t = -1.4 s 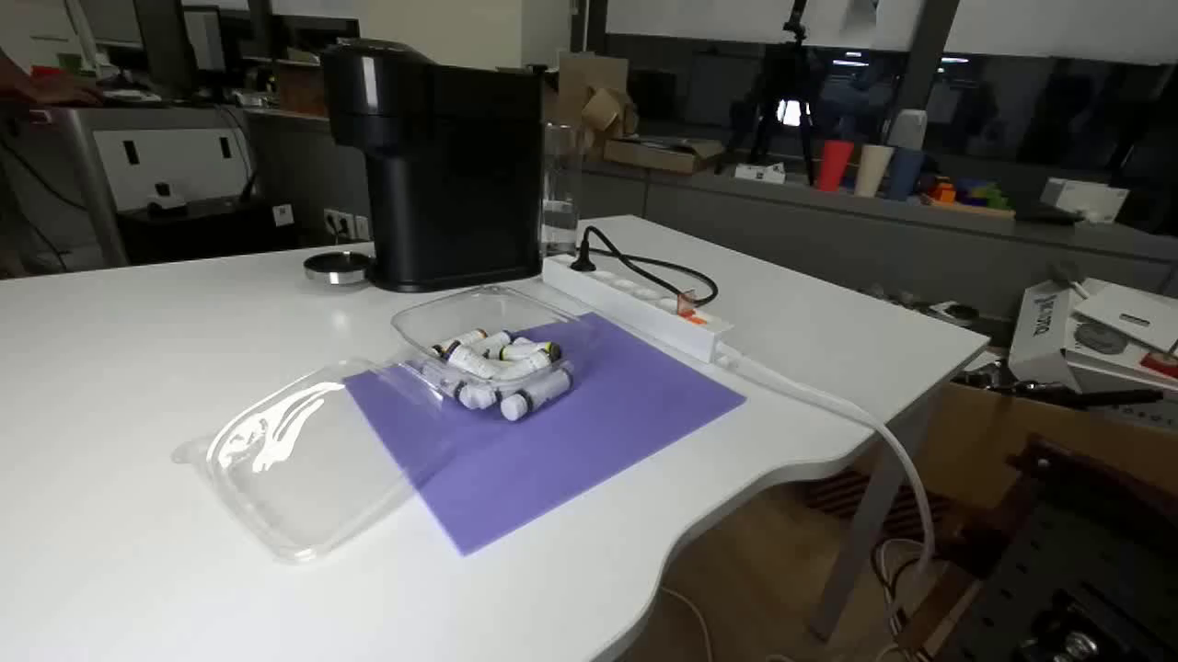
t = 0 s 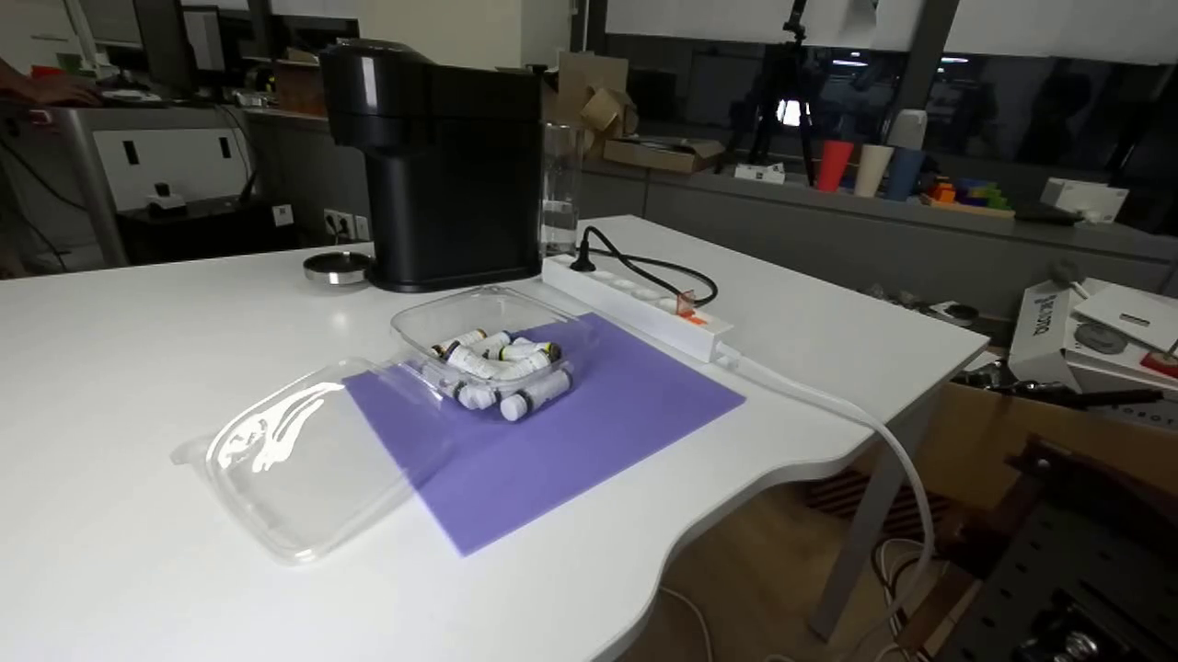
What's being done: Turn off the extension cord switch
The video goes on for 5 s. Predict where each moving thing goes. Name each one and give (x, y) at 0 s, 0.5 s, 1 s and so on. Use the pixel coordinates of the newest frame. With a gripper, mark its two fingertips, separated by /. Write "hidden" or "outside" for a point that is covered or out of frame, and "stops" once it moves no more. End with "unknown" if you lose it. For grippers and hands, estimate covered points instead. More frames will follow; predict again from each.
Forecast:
black robot gripper: outside outside outside (702, 170)/(744, 166) (745, 218)/(763, 215) (738, 233)/(746, 231) (728, 258)/(736, 256) (710, 278)/(717, 276) (690, 291)/(698, 291) (697, 301)/(704, 301) (699, 317)/(706, 317)

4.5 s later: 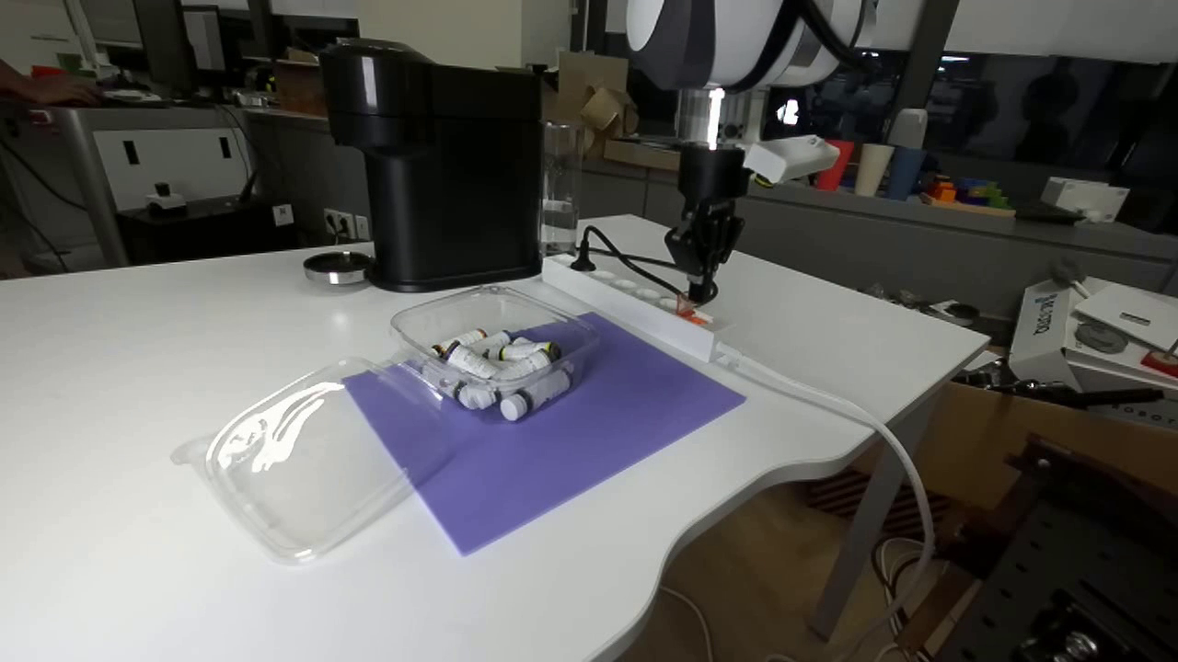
black robot gripper: (698, 302)/(705, 302) (698, 317)/(706, 317) (693, 321)/(700, 321) (692, 322)/(699, 322) (690, 322)/(698, 322) (685, 322)/(693, 322) (677, 310)/(687, 310) (669, 261)/(682, 259) (654, 221)/(687, 214) (644, 189)/(700, 179) (642, 175)/(712, 165)

